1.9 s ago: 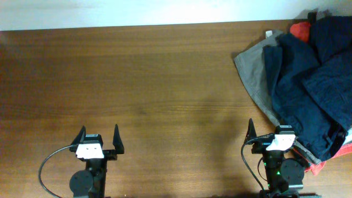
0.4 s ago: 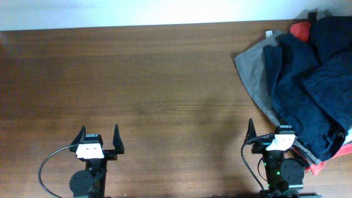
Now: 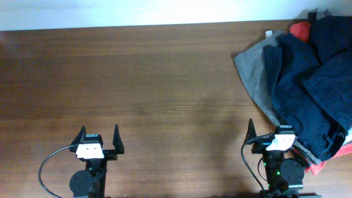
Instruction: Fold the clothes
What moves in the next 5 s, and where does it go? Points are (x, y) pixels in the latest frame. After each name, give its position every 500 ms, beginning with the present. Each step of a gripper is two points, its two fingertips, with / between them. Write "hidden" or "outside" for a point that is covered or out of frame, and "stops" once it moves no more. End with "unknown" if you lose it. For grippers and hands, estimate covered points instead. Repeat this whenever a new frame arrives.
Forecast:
navy blue shorts: (314, 83) (314, 83) (314, 83) (314, 83) (314, 83) (314, 83) (314, 83) (270, 83) (223, 90) (217, 91) (212, 90)
robot's left gripper: (86, 127)/(116, 125) (86, 127)/(116, 125) (86, 127)/(116, 125) (86, 127)/(116, 125) (86, 125)/(116, 123) (96, 119)/(125, 120) (98, 117)/(126, 117) (98, 115)/(126, 116) (99, 117)/(127, 117) (147, 138)/(167, 134) (179, 146)/(195, 141)
robot's right gripper: (251, 120)/(280, 120) (251, 120)/(280, 120) (251, 120)/(280, 120) (251, 120)/(280, 120) (259, 120)/(291, 121) (263, 96)/(295, 100) (264, 94)/(284, 99) (237, 73)/(238, 73) (224, 85)/(242, 83) (273, 86)/(302, 92) (273, 87)/(301, 93)

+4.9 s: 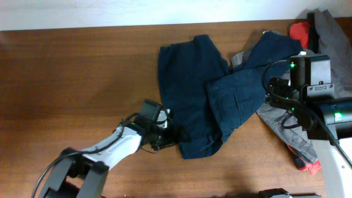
navy blue shorts: (217, 91) (199, 86) (181, 80) (177, 79) (177, 79) (177, 88) (174, 99) (171, 106) (168, 111) (165, 116) (162, 121)
robot's left gripper: (173, 144)/(192, 139) (176, 141)/(177, 141) (106, 86)/(123, 74) (146, 65)/(167, 66) (166, 77)/(172, 77) (167, 94)/(167, 94) (147, 149)/(147, 149) (139, 137)/(139, 137) (138, 137)/(138, 137) (127, 130)/(127, 130) (109, 129)/(109, 129)
robot's right gripper: (272, 87)/(302, 93) (273, 89)/(302, 95) (274, 90)/(303, 95) (274, 93)/(303, 98) (274, 93)/(302, 98) (274, 93)/(303, 99) (270, 106)/(299, 111) (241, 138)/(266, 141) (234, 149)/(251, 153) (247, 137)/(247, 137) (258, 91)/(258, 91)

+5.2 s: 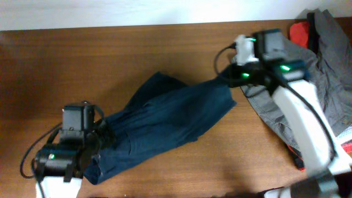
navy blue shorts: (159, 123) (146, 135) (143, 137) (140, 137) (149, 133) (175, 120) (187, 115) (187, 114) (182, 113) (179, 112) (176, 113)
robot's left gripper: (105, 131)/(105, 131) (87, 151)/(96, 144) (84, 160)/(84, 160) (71, 166)/(86, 153) (71, 164)/(87, 150) (109, 114)/(124, 108) (126, 78)/(143, 77) (147, 90)/(150, 90) (136, 87)/(136, 87) (137, 88)/(137, 88) (133, 92)/(133, 92)
robot's right gripper: (231, 73)/(231, 73) (192, 85)/(207, 78) (197, 94)/(214, 85) (179, 110)/(194, 98) (205, 103)/(205, 103) (232, 116)/(241, 116) (232, 102)/(261, 104) (233, 102)/(262, 104) (228, 85)/(255, 86) (219, 86)/(239, 87) (247, 84)/(250, 84)

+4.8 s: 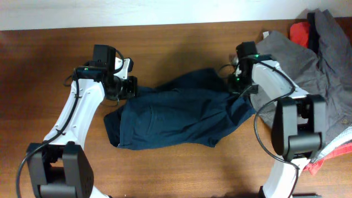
navy blue shorts: (179, 112) (169, 115) (163, 117) (163, 118) (162, 116) (160, 114) (154, 117) (153, 117) (153, 118) (160, 118) (166, 117)
robot's left gripper: (136, 92)/(136, 92) (117, 114)/(117, 114) (110, 122)/(110, 122) (109, 122)/(109, 122) (107, 121)/(107, 121) (91, 131)/(91, 131) (80, 126)/(91, 116) (94, 110)/(102, 105) (115, 131)/(122, 128) (114, 133)/(121, 130) (115, 131)/(124, 127)
robot's right gripper: (236, 92)/(239, 93) (257, 72)/(261, 72) (230, 87)/(244, 86) (219, 95)/(228, 94) (235, 74)/(235, 74) (212, 66)/(212, 66) (193, 73)/(202, 70) (214, 86)/(228, 86) (204, 94)/(217, 94) (217, 107)/(217, 107) (228, 117)/(231, 117)

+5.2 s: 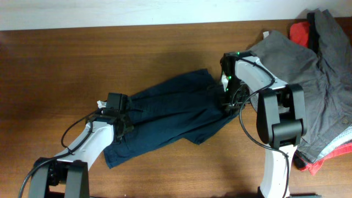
robot's right gripper: (226, 114)/(233, 114) (222, 96)/(234, 95) (214, 101)/(215, 101) (201, 72)/(212, 71) (211, 88)/(222, 88) (208, 94)/(216, 93) (212, 90)/(221, 90) (207, 91)/(216, 91) (203, 108)/(209, 106) (192, 93)/(198, 90) (199, 79)/(207, 77)

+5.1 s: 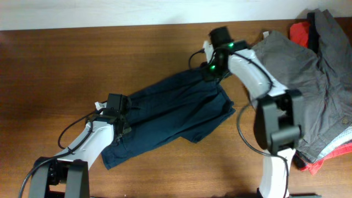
navy blue shorts: (166, 116) (167, 115) (169, 115) (170, 115) (171, 115) (171, 114) (180, 115) (171, 111) (161, 106) (153, 103) (150, 106)
robot's left gripper: (108, 133)/(121, 128) (108, 129)/(121, 124) (105, 121)/(120, 116) (85, 127)/(109, 113) (97, 135)/(118, 124) (112, 127)/(125, 121) (133, 128)/(135, 127) (131, 127)/(131, 127) (110, 118)/(110, 117) (103, 111)/(103, 111) (104, 116)/(105, 116)
robot's right gripper: (203, 77)/(213, 75) (206, 100)/(215, 98) (217, 114)/(225, 113) (217, 114)/(226, 113) (217, 114)/(226, 113) (218, 114)/(226, 113) (220, 114)/(228, 113) (220, 114)/(228, 113) (222, 92)/(231, 91) (165, 88)/(172, 85) (147, 103)/(154, 100)

